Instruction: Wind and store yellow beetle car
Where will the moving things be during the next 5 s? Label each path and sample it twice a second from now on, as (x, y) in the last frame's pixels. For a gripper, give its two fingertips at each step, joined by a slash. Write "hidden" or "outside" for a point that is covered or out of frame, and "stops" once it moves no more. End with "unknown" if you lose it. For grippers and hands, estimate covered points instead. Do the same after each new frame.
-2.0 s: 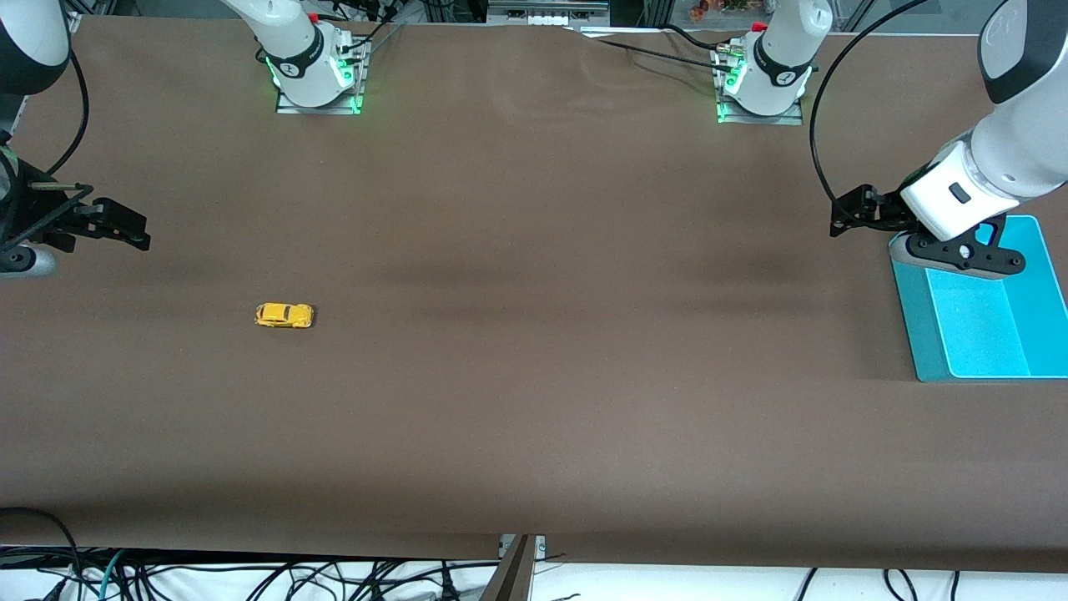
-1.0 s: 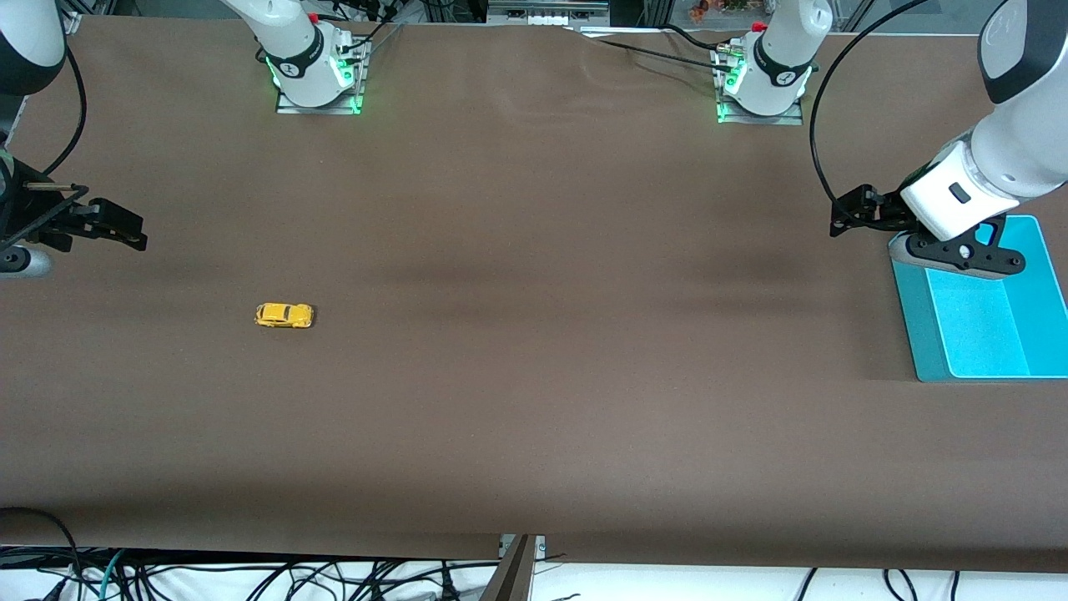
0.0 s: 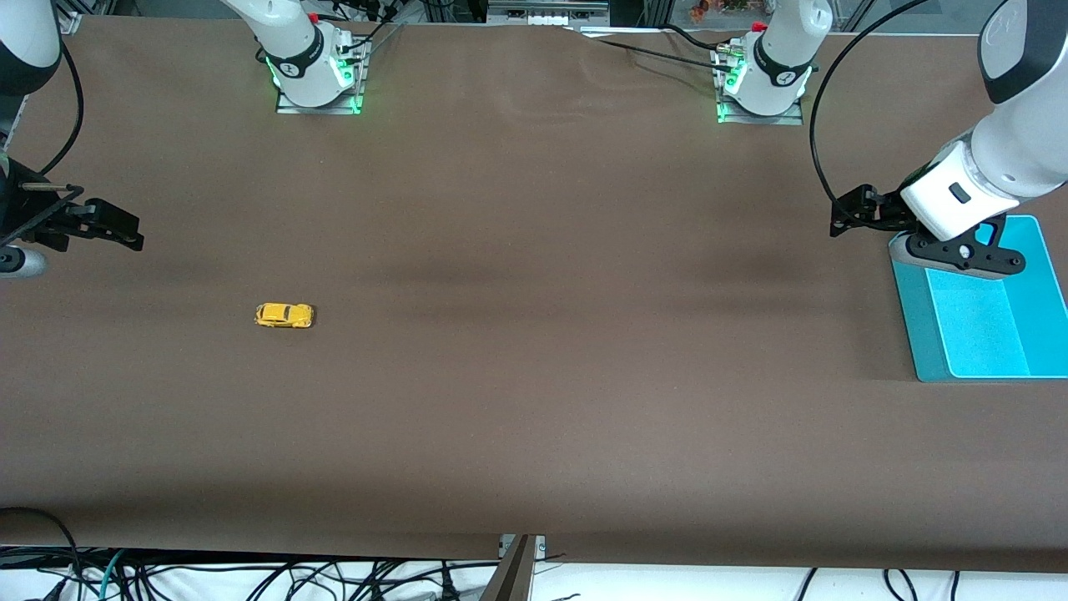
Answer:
robot's right gripper: (69, 244)/(137, 244) (69, 244)/(137, 244) (71, 245)/(138, 245) (73, 247)/(140, 247) (73, 247)/(140, 247) (89, 249)/(155, 247) (152, 261)/(214, 249) (197, 305)/(234, 266) (239, 331)/(255, 287) (262, 333)/(273, 292) (270, 332)/(276, 298)

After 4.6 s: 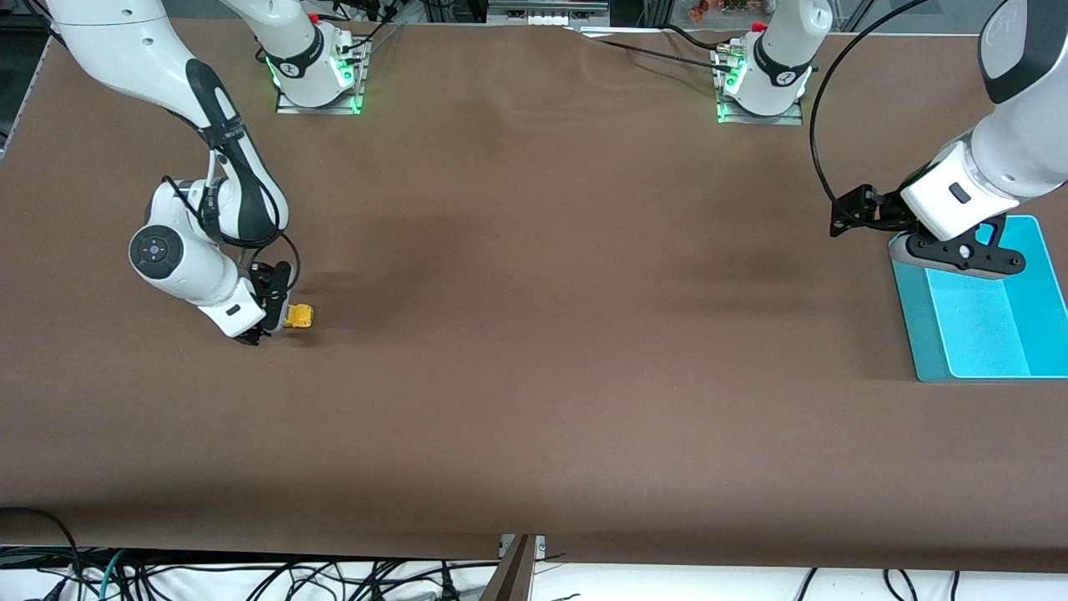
yellow beetle toy car: (284, 316) (277, 316) (269, 317) (219, 319) (210, 321) (339, 321) (547, 321) (740, 319) (871, 317) stops
robot's left gripper: (834, 230)/(895, 242) (834, 230)/(895, 242) (834, 229)/(895, 241) (833, 228)/(894, 240) (832, 228)/(893, 240) (832, 228)/(893, 240) (832, 228)/(893, 240) (832, 228)/(893, 240) (830, 230)/(889, 246) (856, 246)/(907, 283) (860, 275)/(881, 325)
robot's right gripper: (265, 333)/(275, 292) (273, 327)/(277, 303) (272, 324)/(275, 307) (189, 327)/(193, 310) (180, 329)/(185, 309) (172, 351)/(183, 310) (162, 356)/(183, 314) (162, 345)/(203, 311) (166, 309)/(219, 297) (114, 268)/(176, 262) (57, 241)/(126, 238)

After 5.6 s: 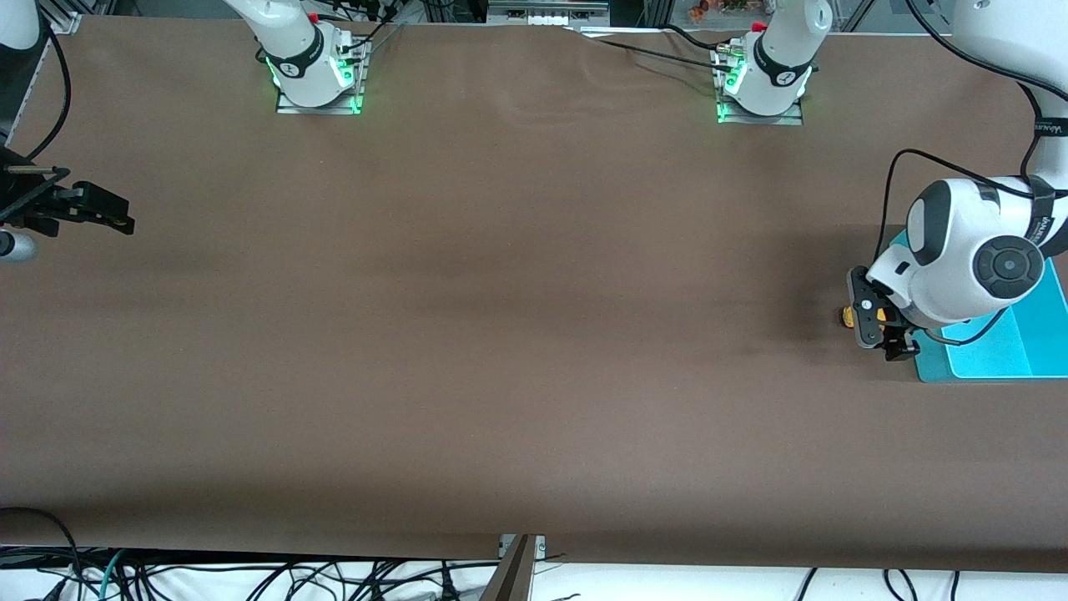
yellow beetle toy car: (871, 317) (871, 317) (871, 317) (871, 316) (872, 310) (901, 287) (955, 270) (969, 291) (956, 296) stops
robot's left gripper: (872, 297)/(880, 345) (873, 296)/(879, 340) (862, 294)/(868, 335) (867, 292)/(873, 333) (870, 307)/(873, 328) (888, 264)/(891, 286) (976, 256)/(979, 279) (961, 285)/(963, 306) (988, 272)/(993, 319) (934, 237)/(955, 290) (841, 213)/(888, 255)

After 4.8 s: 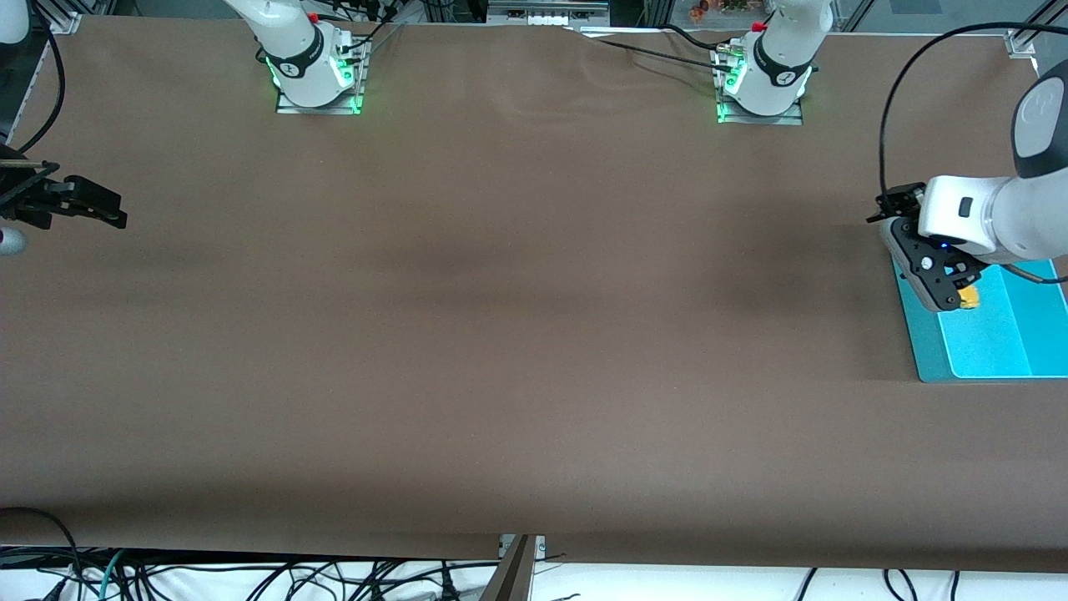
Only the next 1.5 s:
robot's left gripper: (872, 220)/(904, 270) (820, 196)/(881, 222) (835, 199)/(899, 207) (840, 208)/(902, 213)

